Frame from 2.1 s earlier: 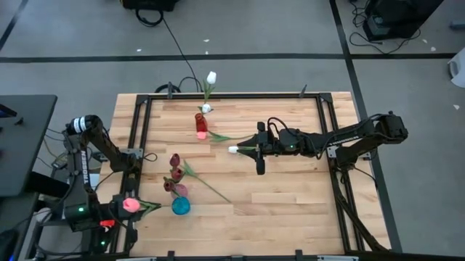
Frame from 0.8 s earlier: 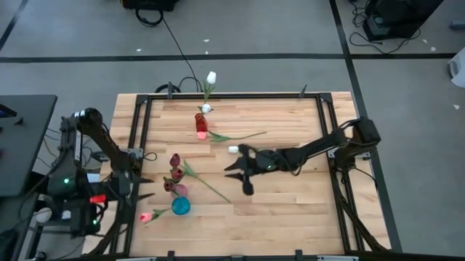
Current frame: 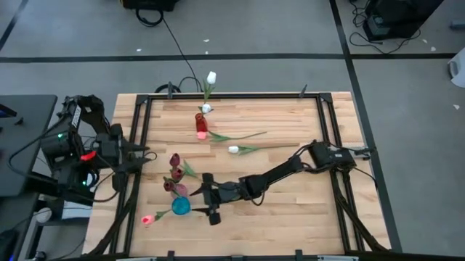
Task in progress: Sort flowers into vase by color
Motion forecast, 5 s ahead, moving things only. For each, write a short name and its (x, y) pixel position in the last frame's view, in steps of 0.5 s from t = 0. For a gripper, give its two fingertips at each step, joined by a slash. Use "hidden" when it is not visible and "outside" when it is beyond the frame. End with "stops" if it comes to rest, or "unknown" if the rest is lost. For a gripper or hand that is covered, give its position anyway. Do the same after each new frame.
robot's left gripper: (150, 148)/(151, 159) (150, 147)/(150, 158) (149, 146)/(150, 157) (149, 154)/(149, 165) (150, 131)/(151, 138) (151, 128)/(152, 133) (158, 145)/(158, 150) (165, 147)/(164, 150) (170, 143)/(170, 145) (177, 142)/(177, 143) (177, 142)/(178, 143)
robot's right gripper: (192, 210)/(190, 196) (185, 216)/(182, 199) (183, 211)/(180, 196) (191, 203)/(188, 188) (222, 172)/(223, 160) (231, 147)/(234, 139) (230, 156)/(230, 147) (228, 172)/(228, 162) (224, 181)/(224, 171) (223, 186)/(221, 176) (235, 172)/(236, 162)

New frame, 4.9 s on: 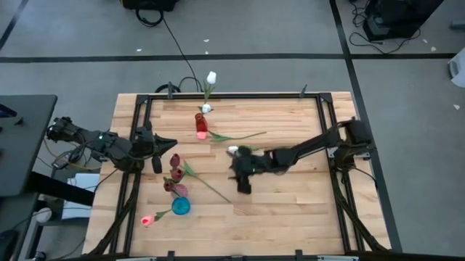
white tulip: (254, 149) (254, 149) (254, 149) (249, 149) (222, 143) (208, 121) (208, 106) (208, 101) (204, 99) (191, 98) (180, 100)
robot's left gripper: (177, 141)/(177, 143) (177, 142)/(178, 143) (177, 142)/(178, 143) (177, 144)/(177, 145) (178, 139)/(178, 140) (180, 122)/(180, 123) (198, 115)/(199, 123) (211, 109)/(212, 118) (211, 110)/(211, 111) (193, 108)/(193, 108) (187, 111)/(187, 111)
robot's right gripper: (228, 179)/(229, 169) (256, 155)/(257, 146) (262, 152)/(263, 146) (258, 155)/(258, 154) (225, 143)/(225, 143) (210, 124)/(209, 124) (209, 111)/(209, 110) (209, 109)/(209, 108) (209, 110)/(209, 109) (221, 132)/(219, 123) (228, 154)/(226, 145)

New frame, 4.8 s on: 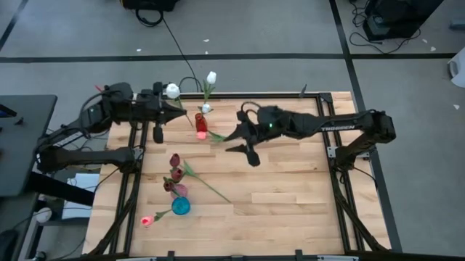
white tulip: (179, 101) (181, 100) (183, 99) (185, 98) (185, 109) (185, 112) (179, 112) stops
robot's left gripper: (185, 112)/(185, 112) (190, 108)/(190, 108) (190, 103)/(190, 103) (191, 106)/(191, 106) (193, 109)/(194, 113) (193, 105)/(197, 116) (177, 105)/(182, 116) (187, 103)/(191, 114) (181, 110)/(184, 121) (164, 97)/(167, 104) (150, 99)/(153, 107)
robot's right gripper: (226, 150)/(224, 141) (232, 155)/(231, 146) (235, 157)/(234, 149) (235, 157)/(234, 149) (233, 155)/(233, 147) (233, 153)/(233, 146) (238, 152)/(238, 144) (235, 149)/(236, 141) (236, 151)/(236, 142) (236, 152)/(236, 144) (231, 148)/(232, 141)

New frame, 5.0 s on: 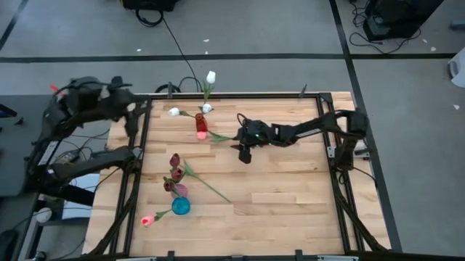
robot's left gripper: (150, 99)/(153, 107) (142, 117)/(143, 124) (141, 118)/(142, 126) (121, 141)/(118, 151) (129, 126)/(127, 135) (150, 163)/(144, 170) (149, 150)/(143, 159) (163, 153)/(158, 161) (162, 185)/(156, 194) (158, 166)/(154, 175) (161, 162)/(159, 170)
robot's right gripper: (231, 148)/(232, 141) (210, 183)/(209, 175) (201, 205)/(199, 194) (201, 192)/(200, 180) (198, 176)/(197, 165) (196, 170)/(196, 160) (196, 171)/(196, 160) (197, 172)/(197, 162) (197, 175)/(197, 165) (185, 188)/(185, 177) (176, 194)/(174, 179)

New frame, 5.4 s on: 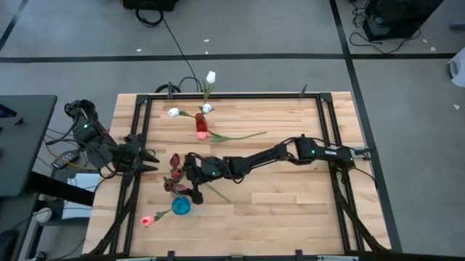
pink vase with dark red tulips: (177, 181) (178, 181) (178, 180) (179, 180) (182, 178) (183, 169) (198, 156) (245, 141) (263, 131) stops
robot's left gripper: (159, 162)/(158, 169) (159, 179)/(157, 186) (167, 186)/(165, 193) (174, 179)/(174, 187) (176, 177)/(176, 184) (169, 173)/(169, 180) (168, 170)/(168, 177) stops
robot's right gripper: (174, 193)/(172, 176) (173, 190)/(171, 177) (174, 191)/(173, 178) (174, 189)/(173, 176) (175, 185)/(174, 176) (179, 178)/(179, 172) (196, 165)/(196, 159) (238, 147)/(240, 142) (256, 135)/(259, 130) (259, 139)/(264, 131) (261, 152)/(266, 144)

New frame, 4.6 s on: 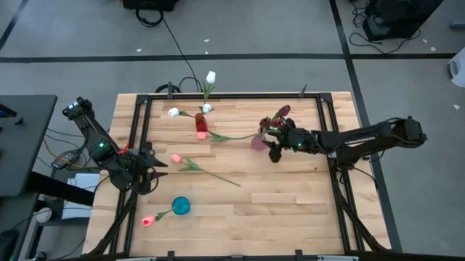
pink vase with dark red tulips: (267, 131) (267, 131) (266, 130) (265, 127) (266, 123) stops
robot's right gripper: (262, 141)/(267, 133) (257, 156)/(261, 148) (242, 156)/(248, 148) (238, 148)/(244, 142) (243, 145)/(249, 139) (249, 142)/(255, 137) (230, 153)/(234, 146) (213, 161)/(216, 153) (216, 191)/(218, 183) (220, 192)/(222, 184) (223, 191)/(224, 184)

